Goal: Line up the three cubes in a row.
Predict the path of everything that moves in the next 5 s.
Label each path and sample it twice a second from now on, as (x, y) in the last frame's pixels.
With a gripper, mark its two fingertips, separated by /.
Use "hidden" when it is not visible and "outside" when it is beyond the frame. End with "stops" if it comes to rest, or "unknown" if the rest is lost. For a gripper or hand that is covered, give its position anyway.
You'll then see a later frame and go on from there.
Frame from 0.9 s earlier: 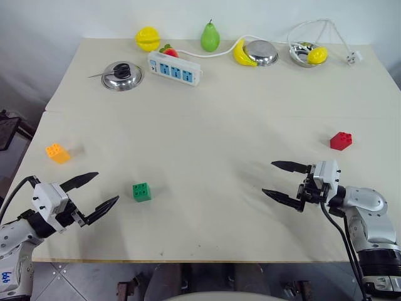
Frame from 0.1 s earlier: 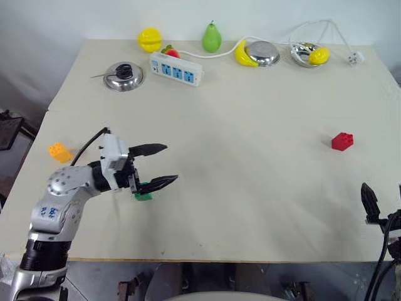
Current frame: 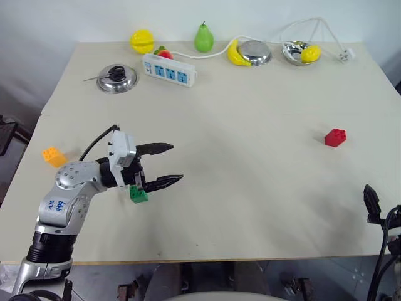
red cube: (335, 138) (341, 140) (344, 141) (290, 142) (260, 164) (259, 164) (262, 165) (260, 164) (266, 166) stops
green cube: (138, 194) (143, 192) (142, 192) (140, 192) (140, 192) (139, 193) (143, 190) (141, 192) (181, 166) (214, 162) (216, 164)
orange cube: (54, 157) (60, 153) (58, 153) (57, 154) (56, 154) (54, 156) (60, 152) (57, 154) (64, 150) (64, 149) (61, 150)
left gripper: (174, 146)/(184, 176) (181, 151)/(190, 179) (177, 152)/(188, 180) (160, 149)/(173, 176) (142, 153)/(157, 177) (87, 165)/(110, 184) (74, 202)/(95, 219) (125, 188)/(137, 204) (176, 160)/(182, 175) (211, 157)/(213, 169) (212, 146)/(212, 172)
right gripper: (400, 181)/(367, 184) (365, 122)/(340, 132) (348, 133)/(336, 137) (277, 137)/(272, 147) (249, 157)/(251, 173) (252, 143)/(255, 177) (255, 173)/(258, 211) (287, 178)/(285, 212) (307, 181)/(299, 213) (318, 183)/(305, 214) (311, 172)/(295, 200)

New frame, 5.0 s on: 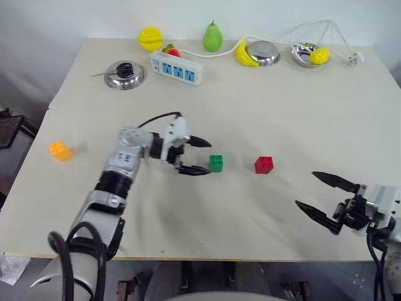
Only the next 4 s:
orange cube: (61, 150) (63, 150) (66, 148) (64, 149) (68, 145) (139, 159) (173, 161) stops
left gripper: (212, 146)/(212, 172) (100, 160)/(125, 177) (13, 203)/(49, 196) (32, 158)/(65, 149) (56, 144)/(76, 138) (138, 152)/(145, 164) (174, 154)/(176, 168) (155, 154)/(160, 172) (127, 154)/(134, 177)
right gripper: (311, 172)/(295, 200) (249, 157)/(241, 194) (245, 158)/(240, 194) (240, 153)/(236, 189) (241, 157)/(235, 192) (291, 171)/(279, 200) (305, 173)/(289, 202) (304, 169)/(291, 199) (303, 163)/(292, 196)

